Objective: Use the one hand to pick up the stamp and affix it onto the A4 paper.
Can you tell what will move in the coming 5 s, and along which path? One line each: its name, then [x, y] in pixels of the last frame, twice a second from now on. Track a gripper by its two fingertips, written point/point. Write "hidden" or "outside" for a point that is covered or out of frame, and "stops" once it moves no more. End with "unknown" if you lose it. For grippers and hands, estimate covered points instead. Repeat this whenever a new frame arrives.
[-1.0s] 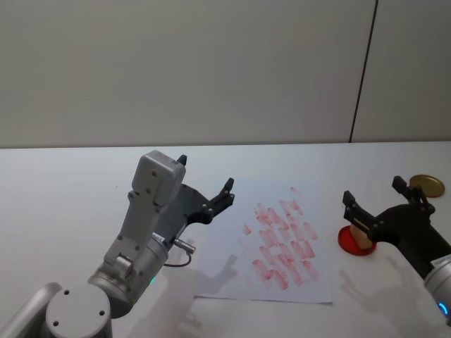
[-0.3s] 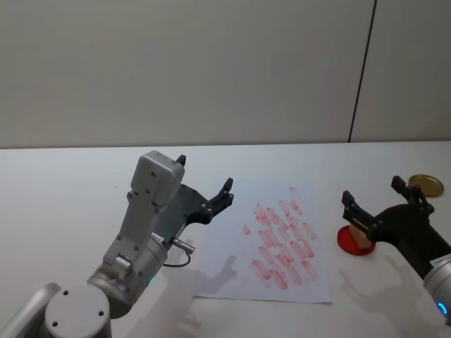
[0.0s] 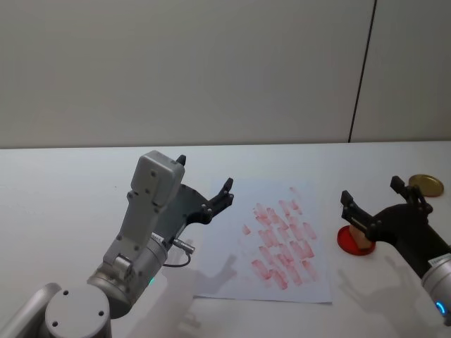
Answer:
wooden stamp: [362, 234] [362, 234] [362, 234] [362, 234] [363, 233] [357, 221] [350, 206] [332, 182] [306, 175] [287, 181] [276, 191]
robot's right gripper: [345, 198]/[391, 183] [344, 201]/[391, 190] [352, 210]/[398, 202] [347, 221]/[389, 213] [350, 228]/[376, 222] [357, 227]/[366, 225] [354, 215]/[363, 213] [329, 178]/[338, 175] [301, 170]/[309, 167] [275, 178]/[283, 175] [267, 191]/[274, 187]

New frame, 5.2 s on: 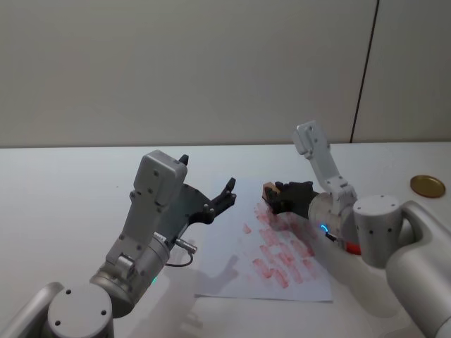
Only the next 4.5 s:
wooden stamp: [272, 195] [270, 198] [269, 199] [271, 186] [272, 155] [297, 160] [326, 173] [351, 188] [356, 210] [362, 232]
robot's right gripper: [265, 193]/[273, 189] [263, 199]/[270, 195] [263, 204]/[270, 201] [263, 197]/[271, 193] [266, 155]/[274, 151] [288, 114]/[297, 110] [325, 139]/[335, 135] [345, 192]/[354, 190] [349, 220]/[359, 217] [348, 223]/[371, 216]

